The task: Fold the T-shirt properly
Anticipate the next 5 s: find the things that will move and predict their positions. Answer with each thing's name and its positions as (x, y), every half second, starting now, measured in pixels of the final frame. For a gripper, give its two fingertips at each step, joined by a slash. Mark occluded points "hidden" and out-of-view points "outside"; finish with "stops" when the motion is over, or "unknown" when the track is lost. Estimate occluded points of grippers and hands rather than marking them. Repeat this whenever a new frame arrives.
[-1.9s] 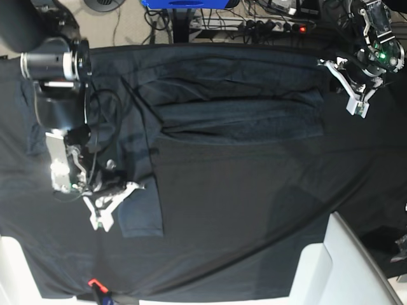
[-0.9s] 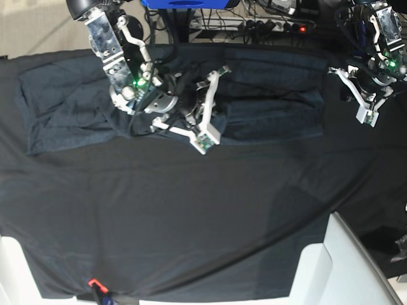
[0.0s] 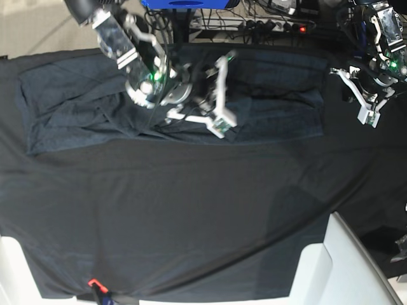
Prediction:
dark navy T-shirt: (170, 98) (170, 98) (170, 98) (170, 98) (170, 98) (170, 98) (191, 98) (190, 98) (172, 98) (168, 98) (163, 98)
robot's left gripper: (346, 101)/(346, 101) (346, 102)/(346, 101) (343, 103)/(343, 103) (357, 106)/(339, 109) (324, 108)/(303, 112) (300, 101)/(298, 101) (341, 105)/(340, 106) (312, 112)/(311, 111) (243, 110)/(242, 109) (212, 119)/(210, 119) (194, 116)/(192, 115)
robot's right gripper: (228, 98)/(227, 98) (220, 93)/(219, 94) (192, 128)/(160, 143) (137, 109)/(107, 113) (135, 108)/(105, 112) stops

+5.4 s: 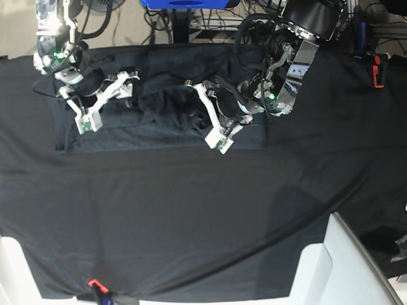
robot's left gripper: (195, 118)/(186, 113) (191, 116)/(173, 106) (167, 126)/(149, 116) (156, 144)/(137, 134) (211, 131)/(211, 131) (236, 123)/(236, 123) (218, 107)/(218, 107) (184, 92)/(184, 92) (198, 106)/(198, 106) (361, 88)/(361, 88) (369, 64)/(369, 64)
robot's right gripper: (133, 109)/(103, 114) (133, 109)/(103, 114) (133, 109)/(103, 114) (133, 108)/(103, 112) (134, 106)/(104, 111) (134, 106)/(104, 111) (134, 106)/(104, 111) (134, 107)/(104, 111) (146, 108)/(115, 117) (192, 114)/(165, 137) (215, 103)/(191, 128)

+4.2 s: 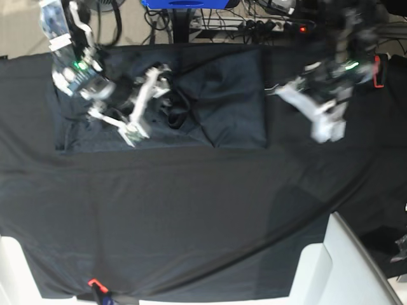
robot's left gripper: (288, 113)/(288, 113) (370, 70)/(370, 70) (369, 68)/(369, 68) (368, 69)/(368, 69) (359, 67)/(359, 67) (357, 71)/(357, 71) (357, 75)/(357, 75) (359, 65)/(359, 65) stops
robot's right gripper: (170, 107)/(140, 124) (204, 100)/(180, 127) (215, 110)/(192, 135) (181, 134)/(155, 154) (169, 148)/(142, 167) (177, 133)/(148, 152) (191, 91)/(170, 107) (202, 79)/(182, 93) (192, 81)/(191, 82) (179, 76)/(177, 77) (179, 69)/(174, 72)

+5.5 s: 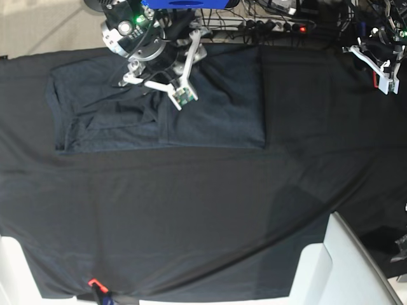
dark navy T-shirt: (160, 100) (160, 100) (160, 100) (160, 100) (161, 100) (162, 100) (166, 99) (170, 99) (172, 98) (175, 98) (179, 96)
robot's left gripper: (359, 68)/(359, 68) (336, 76)/(336, 76) (339, 76)/(339, 76) (338, 76)/(338, 76) (337, 75)/(337, 75) (334, 69)/(334, 69) (334, 73)/(334, 73) (333, 69)/(333, 69) stops
robot's right gripper: (198, 74)/(174, 87) (186, 79)/(186, 80) (139, 131)/(135, 132) (47, 145)/(20, 141) (57, 124)/(35, 114) (87, 116)/(61, 110) (102, 114)/(81, 110) (111, 113)/(93, 111) (108, 108)/(101, 108) (110, 111)/(108, 111) (165, 107)/(163, 107)

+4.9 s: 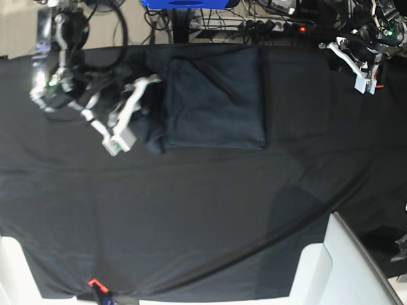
dark navy T-shirt: (177, 96) (188, 95) (201, 96) (214, 97) stops
robot's left gripper: (333, 70)/(333, 70) (335, 70)/(335, 70) (337, 72)/(337, 72) (338, 71)/(338, 71) (338, 71)/(338, 71) (338, 72)/(338, 72) (338, 73)/(338, 73) (338, 73)/(338, 73) (348, 80)/(348, 80) stops
robot's right gripper: (154, 112)/(152, 113) (184, 114)/(182, 114) (211, 118)/(209, 118) (217, 117)/(215, 117) (216, 126)/(213, 126) (221, 122)/(219, 122) (226, 118)/(224, 119) (234, 117)/(218, 119) (258, 92)/(242, 100) (212, 125)/(211, 125) (162, 131)/(162, 131)

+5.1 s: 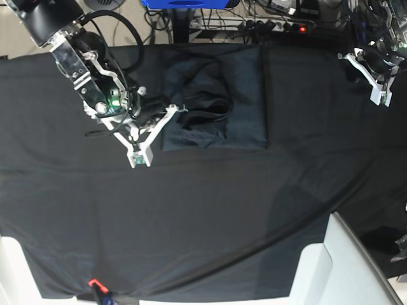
robot's left gripper: (351, 81)/(350, 81) (350, 81)/(349, 81) (350, 80)/(350, 80) (350, 80)/(350, 80) (350, 80)/(349, 80) (349, 81)/(349, 81) (349, 81)/(349, 81) (349, 81)/(348, 81) (357, 74)/(357, 74) stops
robot's right gripper: (159, 132)/(159, 132) (185, 133)/(185, 133) (194, 130)/(193, 130) (224, 132)/(224, 132) (210, 147)/(210, 147) (195, 127)/(195, 127) (218, 87)/(218, 88) (246, 69)/(246, 69) (224, 96)/(223, 96) (247, 74)/(247, 74) (260, 75)/(259, 76)

